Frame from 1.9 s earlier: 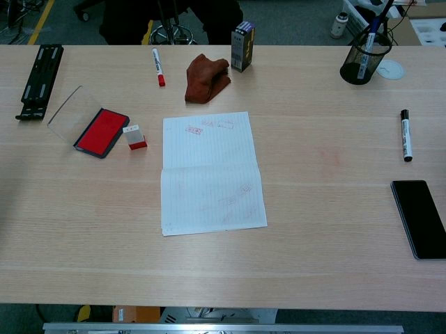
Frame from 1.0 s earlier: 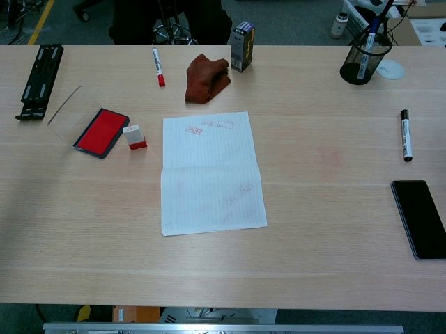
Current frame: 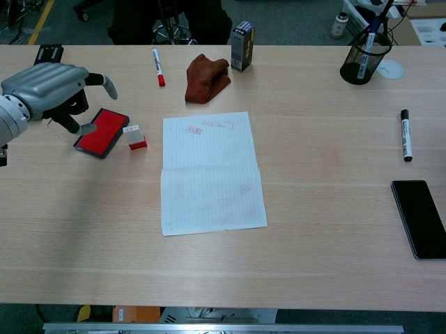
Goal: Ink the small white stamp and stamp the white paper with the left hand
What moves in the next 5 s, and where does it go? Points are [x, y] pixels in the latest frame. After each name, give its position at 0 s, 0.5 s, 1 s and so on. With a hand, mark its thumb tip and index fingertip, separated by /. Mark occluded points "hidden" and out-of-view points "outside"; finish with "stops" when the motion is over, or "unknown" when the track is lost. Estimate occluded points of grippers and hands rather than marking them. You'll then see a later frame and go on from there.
small white stamp with red base: [135, 138] [135, 138] [135, 138] [136, 139] [137, 141] [137, 141] [138, 141] [139, 142] [139, 142] [139, 139] [127, 129]
left robot hand: [95, 127]/[115, 98] [118, 134]/[136, 109] [119, 140]/[135, 117] [121, 150]/[137, 130] [127, 151]/[142, 133] [130, 148]/[142, 133] [132, 148]/[144, 136] [135, 143]/[144, 136] [135, 143]/[145, 136] [133, 140]/[144, 134] [120, 130]/[131, 124]

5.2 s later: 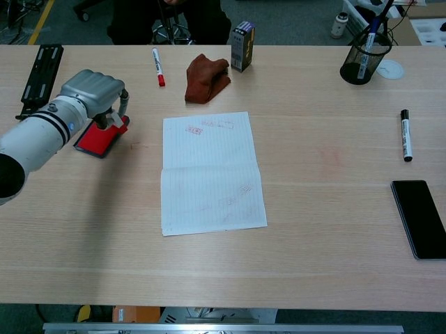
small white stamp with red base: [118, 122] [102, 122] [105, 122] [107, 123] [141, 124] [170, 138] [178, 150] [178, 152] [178, 147] [175, 131] [174, 136]
left robot hand: [110, 123]/[121, 117] [96, 122]/[107, 117] [100, 125]/[110, 120] [101, 125]/[112, 120] [134, 124]/[145, 119] [164, 139]/[174, 134] [172, 151]/[183, 146] [173, 154]/[183, 149] [172, 148]/[182, 144] [170, 131]/[179, 126] [168, 136]/[178, 131]

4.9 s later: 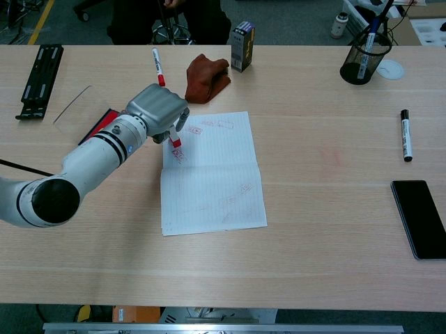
small white stamp with red base: [174, 136] [174, 138] [175, 138] [177, 127] [177, 121] [175, 123] [175, 125] [175, 125] [169, 115] [149, 126] [138, 143]
left robot hand: [168, 135]/[178, 130] [169, 139]/[179, 135] [169, 139]/[179, 135] [172, 126]/[182, 122] [172, 120]/[181, 115] [170, 123]/[179, 119] [170, 125]/[180, 121] [170, 125]/[179, 121] [163, 115]/[172, 110] [143, 126]/[152, 121] [132, 143]/[142, 138]

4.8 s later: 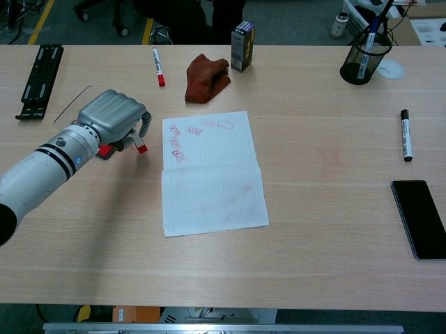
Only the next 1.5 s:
left robot hand: [132, 141]/[141, 136] [132, 147]/[144, 140] [123, 139]/[141, 121] [60, 111]/[74, 80]

